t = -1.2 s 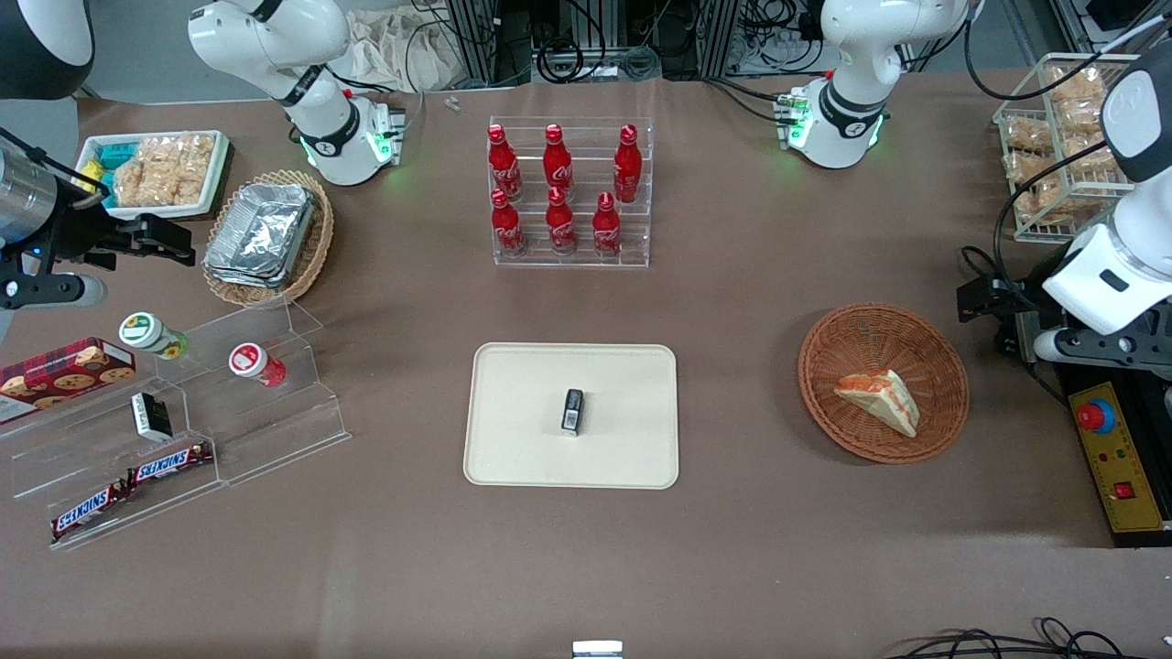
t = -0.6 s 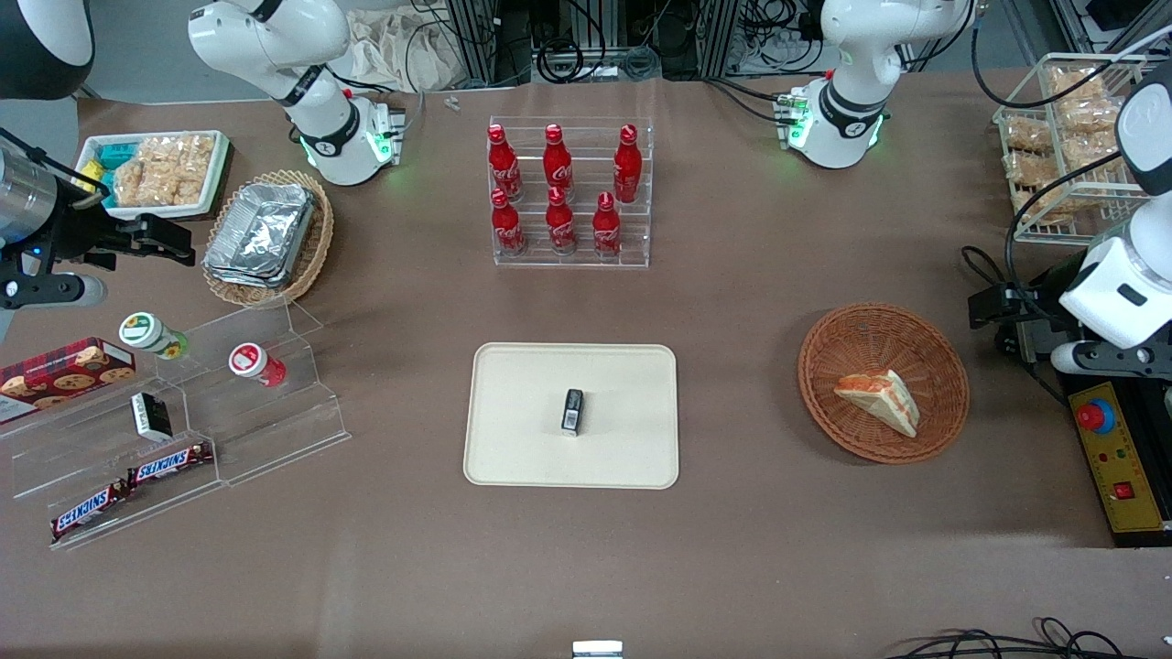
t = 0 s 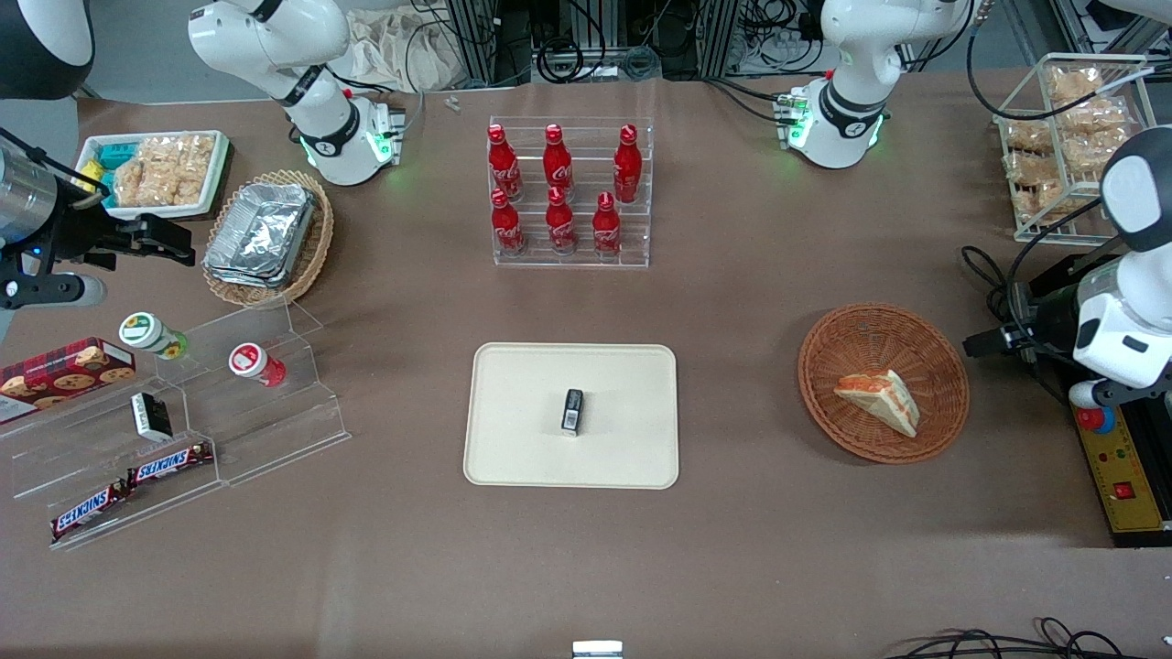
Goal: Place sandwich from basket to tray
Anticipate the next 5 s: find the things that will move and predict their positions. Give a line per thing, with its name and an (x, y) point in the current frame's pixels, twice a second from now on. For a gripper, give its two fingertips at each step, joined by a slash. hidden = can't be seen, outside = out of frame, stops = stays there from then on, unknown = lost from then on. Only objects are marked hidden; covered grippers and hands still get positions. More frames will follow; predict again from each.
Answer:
triangular sandwich: (881, 399) (881, 399) (881, 399) (881, 399) (881, 399) (882, 401) (897, 407) (926, 387) (879, 375) hidden hidden
gripper: (972, 362)/(1029, 345) (942, 394)/(975, 356) (906, 410)/(926, 365) (894, 411)/(913, 366) (885, 409)/(904, 366) (884, 402)/(891, 383) (901, 412)/(904, 403) (945, 385)/(952, 376) (863, 365)/(873, 361) (714, 352)/(724, 351) (670, 400)/(679, 400)

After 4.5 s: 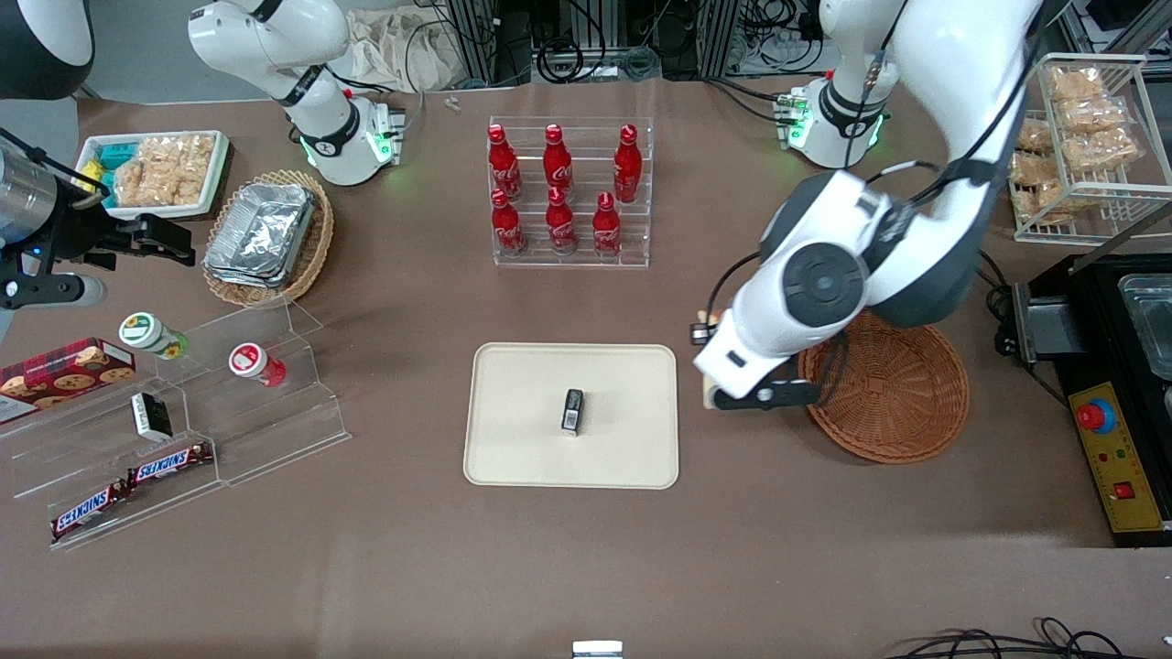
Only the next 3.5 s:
gripper: (721, 350)/(731, 349) (673, 397)/(682, 397) (644, 405)/(653, 405) (628, 406)/(662, 404) (640, 399)/(693, 393) (742, 391)/(804, 373) (826, 386)/(889, 363) (876, 341)/(941, 331)

